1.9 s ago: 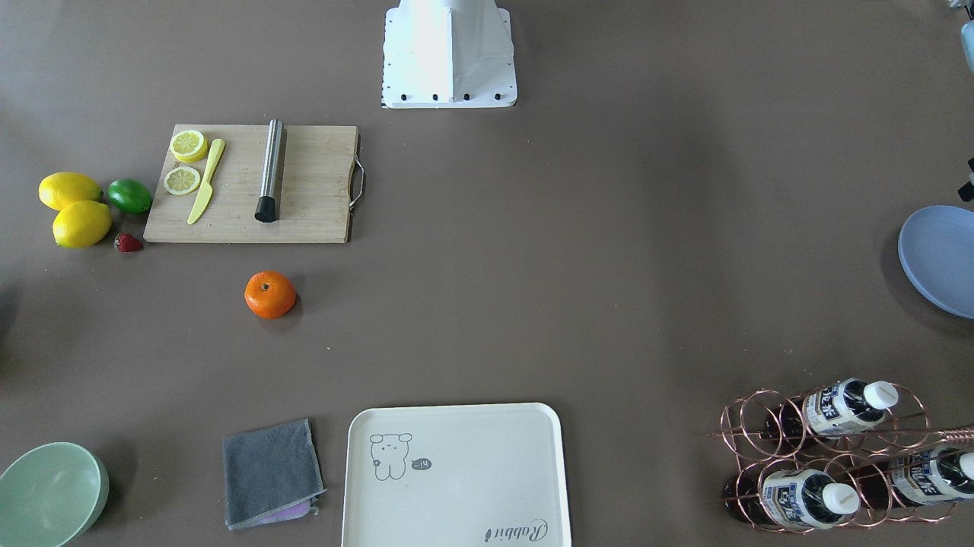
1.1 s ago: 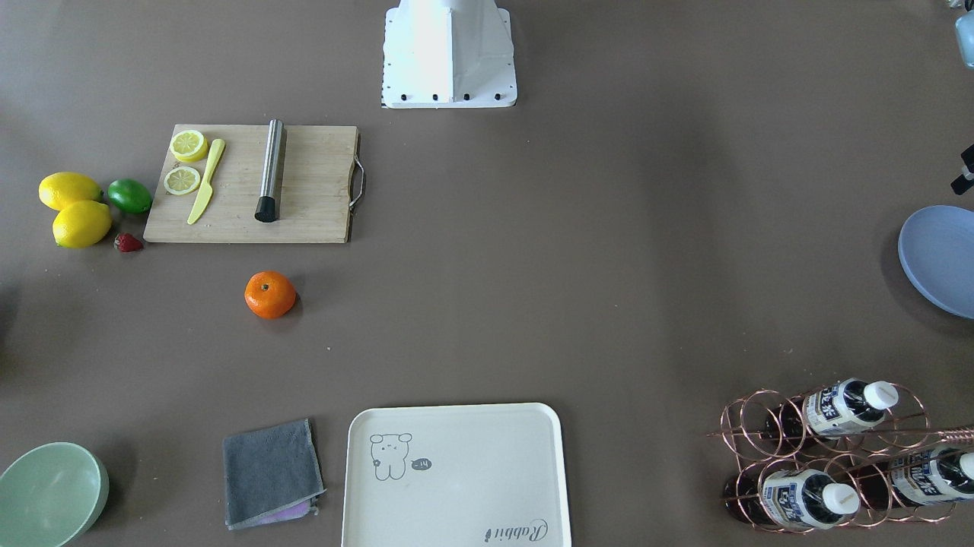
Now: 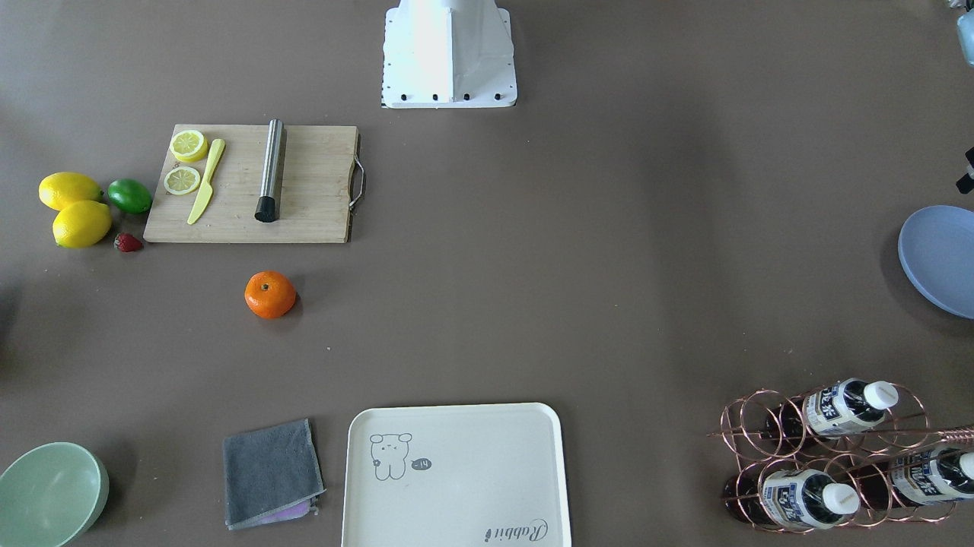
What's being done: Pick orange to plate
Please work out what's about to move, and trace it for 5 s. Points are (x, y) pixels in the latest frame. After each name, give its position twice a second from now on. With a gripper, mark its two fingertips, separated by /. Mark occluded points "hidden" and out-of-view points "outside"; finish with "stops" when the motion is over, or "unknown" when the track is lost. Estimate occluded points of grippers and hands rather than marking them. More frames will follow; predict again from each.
robot's left gripper: outside/(963, 190) outside/(963, 191) outside/(963, 192) outside/(960, 189) outside/(958, 188) outside/(957, 188) outside/(957, 191) outside/(967, 228) outside outside outside

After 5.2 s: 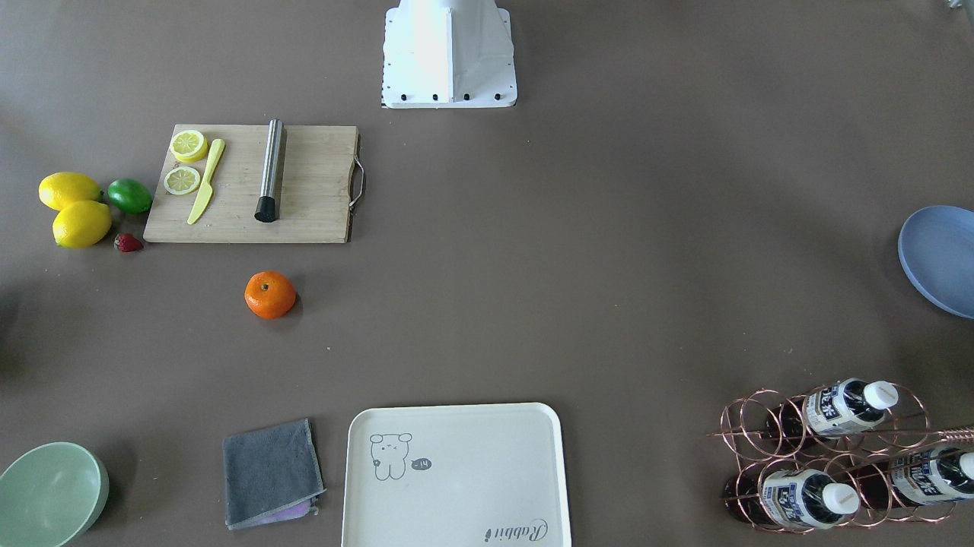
orange: (269, 295) (269, 295) (269, 295) (269, 295) (269, 295) (269, 295) (269, 295) (271, 295) (278, 293) (285, 292) (356, 273)
blue plate: (969, 263) (965, 268) (956, 273) (908, 287) (846, 295) (723, 281) (600, 267) (494, 255) (480, 252) (465, 250) (461, 249)
robot's left gripper: outside outside outside outside/(972, 285) (825, 260)/(823, 260) (698, 253)/(697, 254) (611, 245)/(609, 246) (547, 233)/(546, 234) (528, 228)/(526, 228) (523, 224)/(518, 225) (575, 227)/(536, 234)
robot's right gripper: outside outside outside outside (139, 248)/(75, 269) (257, 256)/(195, 271) (275, 289)/(217, 304) (281, 293)/(224, 305) (298, 284)/(244, 294) (303, 281)/(261, 289) (361, 273)/(319, 282)

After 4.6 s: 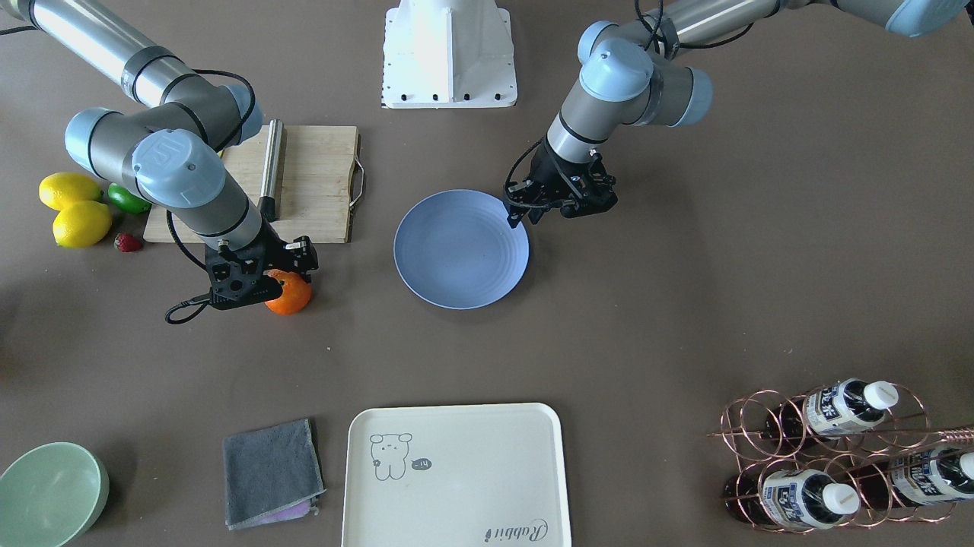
orange: (288, 292) (386, 265) (437, 254) (461, 251) (455, 256) (437, 263) stops
robot's left gripper: (529, 223)/(514, 225) (610, 235)/(567, 242) (708, 257)/(663, 261) (720, 259)/(674, 262) (724, 259)/(678, 263) (847, 255)/(799, 255) outside outside outside outside outside
robot's right gripper: (311, 279)/(270, 288) (397, 262)/(354, 271) (485, 239)/(444, 243) (489, 244)/(448, 248) (482, 239)/(431, 244) (299, 274)/(240, 283) outside outside outside outside outside

